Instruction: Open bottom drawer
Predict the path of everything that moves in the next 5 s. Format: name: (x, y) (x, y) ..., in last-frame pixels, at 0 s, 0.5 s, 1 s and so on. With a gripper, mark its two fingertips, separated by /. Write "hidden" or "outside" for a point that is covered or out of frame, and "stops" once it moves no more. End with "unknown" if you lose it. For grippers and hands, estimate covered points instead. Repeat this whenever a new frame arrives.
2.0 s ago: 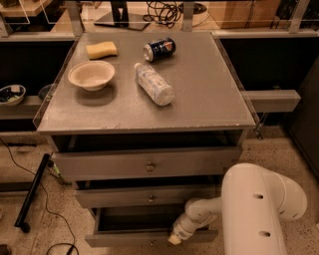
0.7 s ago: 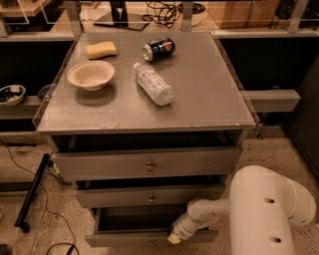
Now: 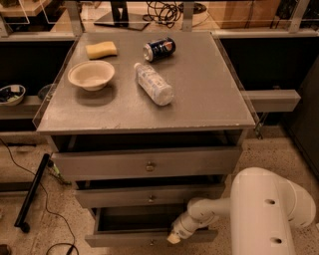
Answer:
robot gripper with yellow fingers: (168, 240)/(169, 236) (168, 240)/(169, 236) (168, 240)/(169, 236) (168, 240)/(169, 236) (168, 240)/(169, 236) (166, 246)/(168, 232) (166, 253)/(169, 228) (167, 253)/(171, 226) (170, 253)/(175, 227) (175, 253)/(179, 229) (173, 253)/(178, 229)

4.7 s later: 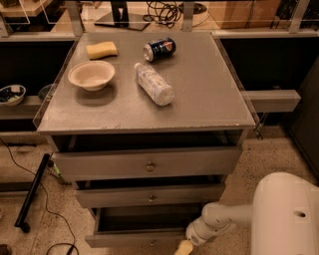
robot gripper with yellow fingers: (176, 253)/(180, 230) (172, 253)/(177, 228) (168, 253)/(174, 227) (170, 249)/(174, 231) (173, 241)/(174, 237) stops

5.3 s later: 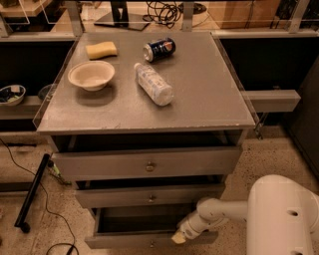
robot gripper with yellow fingers: (172, 239)/(174, 236) (173, 239)/(174, 236) (173, 239)/(174, 236) (173, 238)/(175, 235) (173, 235)/(175, 232) (173, 235)/(175, 232) (173, 235)/(174, 232) (170, 245)/(173, 230) (170, 251)/(174, 226) (170, 253)/(175, 223) (169, 253)/(175, 224)

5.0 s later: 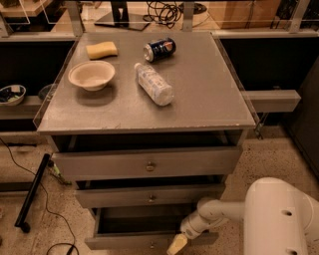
robot gripper with yellow fingers: (169, 253)/(175, 224) (170, 252)/(175, 226) (170, 250)/(175, 228) (172, 244)/(175, 235) (172, 244)/(174, 239) (173, 244)/(175, 239) (173, 244)/(175, 239) (173, 245)/(175, 240) (173, 245)/(175, 240) (173, 245)/(175, 240) (171, 250)/(175, 235)

